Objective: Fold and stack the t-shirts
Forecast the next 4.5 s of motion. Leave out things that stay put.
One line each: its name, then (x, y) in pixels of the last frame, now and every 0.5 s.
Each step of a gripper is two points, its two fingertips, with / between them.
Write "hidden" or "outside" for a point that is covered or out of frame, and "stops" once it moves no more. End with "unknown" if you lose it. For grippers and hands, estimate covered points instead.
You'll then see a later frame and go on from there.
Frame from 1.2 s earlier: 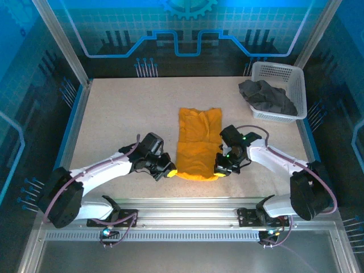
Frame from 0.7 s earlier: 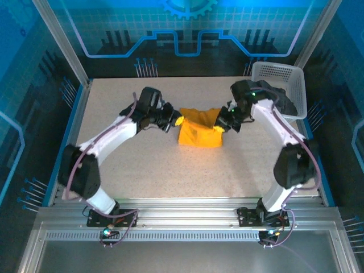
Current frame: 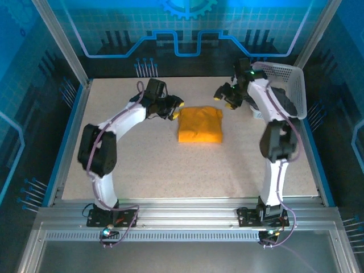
orange t-shirt: (200, 125) (200, 122) (198, 119) (134, 101) (118, 96) stops
robot's left gripper: (177, 110)/(182, 103) (199, 144)/(204, 133) (201, 129)/(201, 128) (137, 109)/(137, 108) (117, 104)/(117, 104) (117, 99)/(125, 84) (100, 124)/(118, 109) (100, 145)/(120, 139) (104, 131)/(123, 126) (108, 126)/(128, 123)
robot's right gripper: (218, 97)/(227, 103) (222, 128)/(229, 136) (223, 129)/(230, 137) (218, 127)/(226, 134) (210, 123)/(217, 129) (209, 96)/(221, 108) (236, 99)/(254, 110) (247, 135)/(268, 138) (243, 124)/(263, 126) (241, 126)/(260, 127)

